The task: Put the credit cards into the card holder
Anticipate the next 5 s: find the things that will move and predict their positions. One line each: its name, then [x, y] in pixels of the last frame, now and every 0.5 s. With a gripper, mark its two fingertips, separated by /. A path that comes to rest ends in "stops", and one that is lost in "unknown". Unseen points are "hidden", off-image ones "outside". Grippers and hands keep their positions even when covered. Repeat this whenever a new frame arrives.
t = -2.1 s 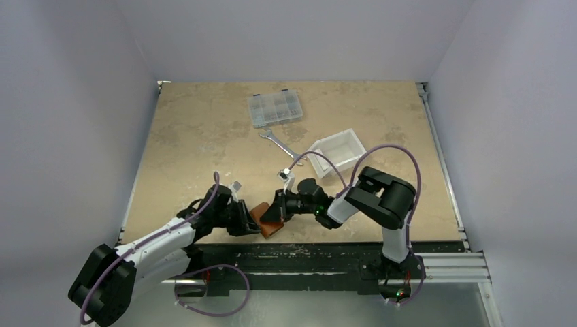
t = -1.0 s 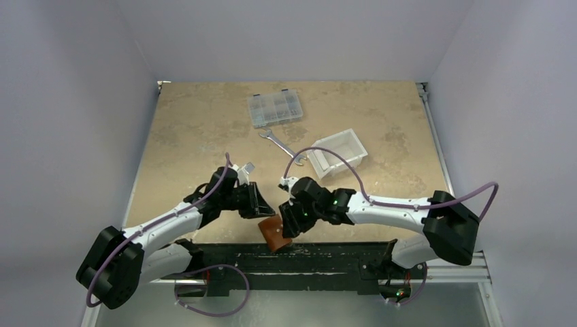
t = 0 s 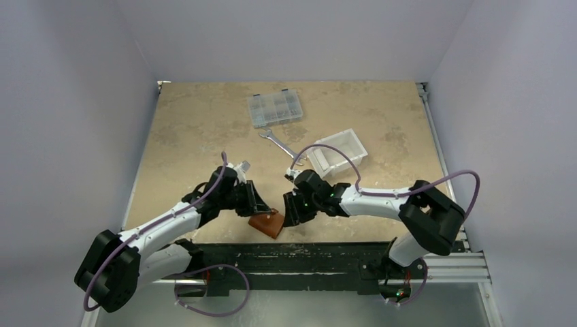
robot's right gripper: [285, 224]/[292, 221] [276, 211]/[282, 205] [271, 210]/[275, 203] [270, 215]/[274, 208] [273, 210]/[274, 208] [271, 210]/[271, 210] [272, 217]/[272, 217] [271, 216]/[271, 216] [270, 218]/[270, 218] [269, 220]/[269, 220] [267, 223]/[267, 223]

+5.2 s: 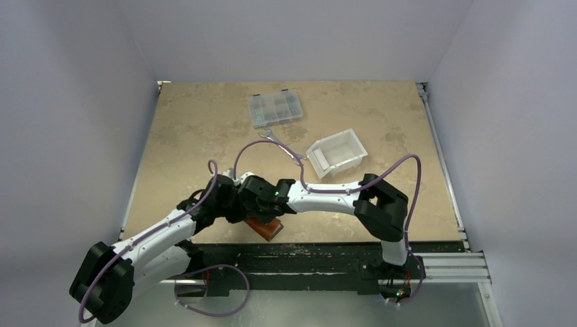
brown leather card holder: [265, 225] [267, 224] [269, 222] [271, 224] [267, 222] [262, 220] [255, 209] [251, 190] [246, 182] [245, 162] [247, 154]
robot's left gripper: [255, 214]/[256, 213] [245, 215]/[255, 211] [250, 217]/[260, 213] [255, 216]/[260, 214] [255, 213]/[261, 210] [242, 199]/[259, 194] [239, 220]/[253, 214] [239, 198]/[254, 191] [238, 172]/[253, 161] [253, 149]/[266, 139] [234, 120]/[250, 110]
robot's right gripper: [267, 223]/[267, 223] [261, 222]/[268, 216] [281, 213]/[291, 208] [281, 231]/[287, 228] [279, 229]/[280, 229] [269, 226]/[274, 225] [264, 214]/[267, 214] [259, 191]/[263, 190] [249, 189]/[253, 190] [236, 168]/[242, 169] [241, 149]/[250, 149]

